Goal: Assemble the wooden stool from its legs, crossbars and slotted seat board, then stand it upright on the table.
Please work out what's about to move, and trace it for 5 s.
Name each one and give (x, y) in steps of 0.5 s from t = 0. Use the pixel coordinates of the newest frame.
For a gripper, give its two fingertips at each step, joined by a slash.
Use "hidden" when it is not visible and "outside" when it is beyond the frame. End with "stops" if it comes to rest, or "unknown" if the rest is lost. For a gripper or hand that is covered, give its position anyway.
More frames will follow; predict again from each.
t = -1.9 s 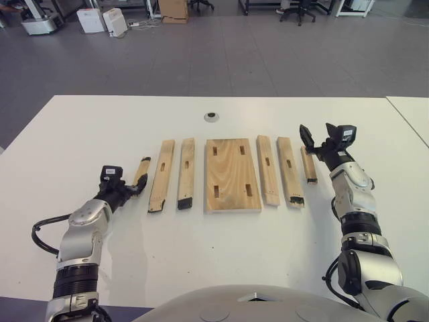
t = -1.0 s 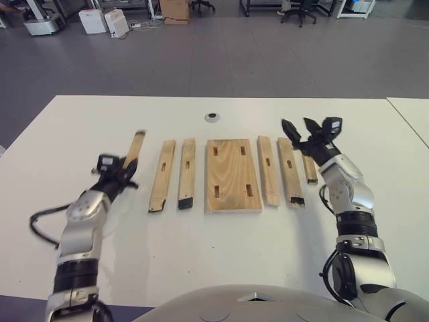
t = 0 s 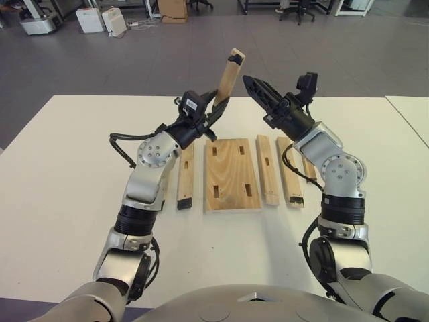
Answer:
short wooden crossbar: (228, 80) (239, 93) (264, 107) (280, 133) (282, 146) (277, 146) (273, 147) (275, 144) (262, 131) (251, 130) (222, 148)
slotted wooden leg: (267, 170) (267, 170) (267, 170) (267, 170) (270, 169) (272, 168) (271, 168) (271, 164) (248, 150) (230, 142) (197, 158)
left gripper: (218, 89)/(230, 97) (229, 101)/(238, 109) (219, 110)/(230, 120) (193, 115)/(210, 125) (179, 116)/(200, 125) (179, 118)/(200, 126) (181, 118)/(202, 127) (187, 124)/(210, 130) (204, 117)/(221, 116) (218, 115)/(227, 114) (189, 137)/(195, 135)
right gripper: (243, 76)/(258, 80) (237, 79)/(246, 74) (266, 93)/(275, 88) (284, 119)/(293, 116) (283, 133)/(291, 131) (273, 144)/(283, 142) (266, 164)/(281, 159) (266, 169)/(282, 163) (247, 159)/(262, 150) (232, 156)/(245, 143) (253, 172)/(265, 159)

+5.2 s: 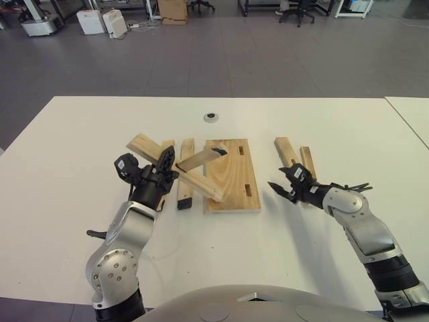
slotted wooden seat board: (231, 175) (227, 175) (223, 175) (219, 175) (225, 176) (232, 179) (239, 180) stops
short wooden crossbar: (202, 158) (206, 159) (210, 160) (213, 162) (225, 168) (238, 172) (249, 173) stops
slotted wooden leg: (176, 168) (177, 163) (178, 159) (179, 154) (189, 156) (201, 164) (210, 167) stops
slotted wooden leg: (186, 174) (186, 174) (185, 174) (185, 174) (185, 174) (185, 174) (189, 163) (210, 111) (230, 59) (259, 84) (298, 159)
left gripper: (167, 149)/(172, 146) (170, 146)/(177, 142) (174, 143)/(181, 139) (177, 140)/(186, 136) (188, 133)/(198, 130) (176, 102)/(197, 98) (147, 91)/(178, 93) (175, 86)/(200, 91) (202, 80)/(223, 88) (204, 80)/(227, 94) (177, 76)/(208, 97)
right gripper: (268, 182)/(279, 168) (260, 188)/(270, 173) (252, 193)/(261, 178) (243, 199)/(251, 183) (252, 182)/(261, 165) (287, 125)/(302, 111) (295, 113)/(313, 102) (278, 65)/(294, 60) (260, 17)/(276, 18) (274, 38)/(285, 39) (312, 123)/(323, 125)

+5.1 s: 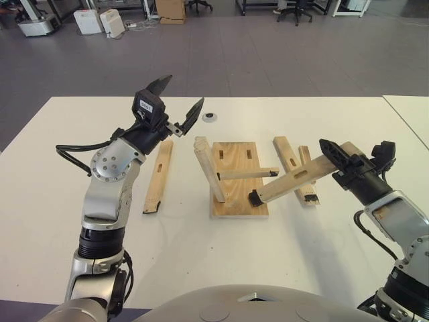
slotted wooden seat board: (239, 180) (249, 176) (249, 175) (249, 175) (249, 175) (245, 175) (245, 174) (237, 179) (233, 182) (228, 184) (228, 183)
short wooden crossbar: (249, 173) (272, 167) (270, 164) (269, 166) (268, 168) (261, 170) (254, 172) (231, 175) (214, 163) (198, 152) (200, 140)
slotted wooden leg: (210, 167) (237, 169) (236, 167) (236, 167) (236, 167) (226, 167) (219, 164) (195, 160) (186, 161) (176, 161) (193, 150)
slotted wooden leg: (306, 174) (318, 155) (307, 153) (305, 154) (304, 155) (299, 159) (294, 163) (268, 174) (239, 152) (211, 131) (200, 121)
left gripper: (172, 75)/(204, 97) (184, 70)/(217, 96) (213, 67)/(246, 97) (216, 68)/(249, 98) (219, 70)/(253, 98) (197, 16)/(245, 42) (196, 86)/(227, 107) (123, 113)/(151, 129) (135, 125)/(158, 145) (148, 138)/(165, 161) (163, 145)/(177, 169)
right gripper: (320, 140)/(331, 142) (321, 120)/(334, 121) (302, 121)/(314, 120) (292, 136)/(309, 134) (282, 152)/(304, 148) (332, 52)/(349, 41) (279, 118)/(291, 109) (254, 163)/(263, 153) (258, 158)/(267, 146) (262, 154)/(271, 138) (275, 155)/(285, 142)

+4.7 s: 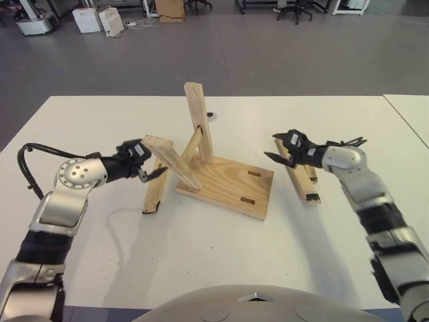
slotted wooden seat board: (227, 185) (229, 182) (232, 179) stops
short wooden crossbar: (191, 147) (206, 136) (222, 125) (228, 121) stops
slotted wooden leg: (172, 162) (207, 142) (242, 121) (255, 113) stops
slotted wooden leg: (160, 176) (160, 176) (160, 176) (160, 176) (160, 176) (160, 176) (160, 176) (160, 176) (158, 177) (153, 179) (148, 179)
short wooden crossbar: (308, 165) (309, 165) (309, 164) (311, 163) (265, 60) (240, 37) (234, 40) (179, 99) (136, 147) (137, 152) (136, 155)
left gripper: (153, 143)/(168, 168) (170, 147)/(184, 171) (187, 150)/(200, 173) (194, 139)/(209, 162) (229, 27)/(243, 32) (234, 0)/(248, 0) (229, 5)/(242, 5) (172, 75)/(181, 73) (126, 132)/(133, 129) (130, 137)/(136, 135) (132, 148)/(141, 146)
right gripper: (264, 152)/(272, 135) (282, 156)/(294, 146) (300, 160)/(315, 156) (307, 165)/(320, 163) (258, 74)/(275, 59) (238, 56)/(255, 38) (235, 64)/(254, 40) (252, 102)/(269, 85) (265, 132)/(282, 120) stops

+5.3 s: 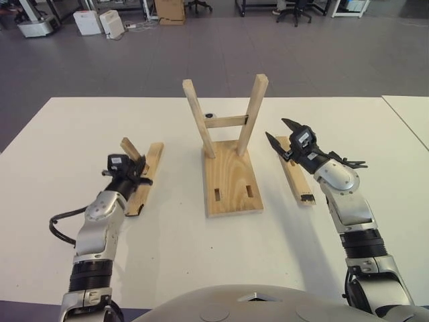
slotted wooden seat board: (233, 178) (233, 178) (233, 178) (233, 178) (233, 178) (233, 178) (234, 175) (242, 173) (249, 172) stops
short wooden crossbar: (228, 121) (228, 121) (228, 121) (228, 121) (228, 121) (228, 121) (228, 119) (233, 117) (239, 117) stops
slotted wooden leg: (255, 113) (255, 113) (255, 113) (255, 113) (255, 113) (255, 113) (255, 111) (259, 108) (263, 107) stops
slotted wooden leg: (201, 117) (201, 117) (201, 117) (201, 117) (201, 117) (201, 117) (202, 116) (207, 116) (213, 116) stops
slotted wooden leg: (145, 178) (144, 176) (163, 114) (212, 44) (267, 110) (304, 165) (298, 159) (297, 152) (300, 149) stops
slotted wooden leg: (296, 171) (296, 171) (296, 171) (296, 171) (296, 171) (296, 171) (296, 171) (296, 171) (296, 171) (307, 160) (301, 87)
short wooden crossbar: (135, 155) (136, 154) (143, 94) (178, 26) (240, 92) (277, 152) (267, 154) (262, 156) stops
left gripper: (133, 158)/(144, 156) (131, 172)/(147, 173) (145, 131)/(166, 136) (184, 73)/(207, 82) (208, 119)/(228, 137) (204, 153)/(225, 177) (201, 151)/(222, 175) (200, 152)/(221, 174) (195, 151)/(216, 173) (184, 139)/(207, 158) (181, 74)/(205, 84)
right gripper: (265, 131)/(282, 119) (263, 132)/(280, 120) (246, 79)/(262, 72) (230, 8)/(244, 8) (271, 64)/(283, 64) (312, 131)/(323, 133) (301, 125)/(312, 127) (294, 119)/(306, 119) (295, 135)/(311, 133) (306, 159)/(324, 156) (297, 106)/(318, 93)

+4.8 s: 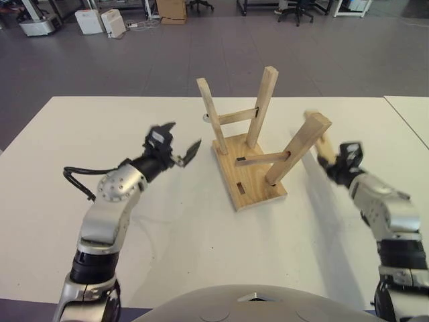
slotted wooden seat board: (249, 172) (249, 172) (249, 172) (249, 172) (239, 169) (229, 166) (228, 165) (231, 165) (235, 163) (240, 165) (243, 165)
slotted wooden leg: (213, 116) (213, 116) (213, 116) (213, 116) (209, 111) (208, 106) (209, 106) (213, 105) (217, 103) (218, 106) (219, 106)
slotted wooden leg: (300, 149) (300, 149) (300, 149) (300, 149) (282, 152) (264, 153) (261, 153) (265, 154) (270, 153) (282, 153) (287, 153)
slotted wooden leg: (322, 142) (268, 3) (261, 3) (162, 114) (167, 143) (172, 148) (186, 145) (194, 144) (199, 143) (210, 148) (215, 150)
short wooden crossbar: (263, 159) (263, 159) (263, 159) (263, 159) (245, 158) (227, 154) (225, 153) (228, 154) (233, 154) (244, 157) (249, 158)
left gripper: (175, 123)/(201, 140) (191, 0)/(211, 0) (194, 0)/(211, 0) (145, 85)/(155, 82) (147, 120)/(154, 116) (155, 125)/(162, 121) (177, 122)/(185, 119) (191, 127)/(203, 125) (198, 135)/(223, 136) (184, 49)/(214, 61) (199, 57)/(225, 70)
right gripper: (318, 157)/(334, 154) (267, 30)/(295, 0) (257, 28)/(285, 0) (302, 119)/(320, 109) (271, 173)/(283, 159) (252, 184)/(262, 167) (252, 181)/(262, 164) (254, 179)/(265, 162) (259, 176)/(271, 160) (308, 59)/(328, 53) (310, 44)/(330, 41)

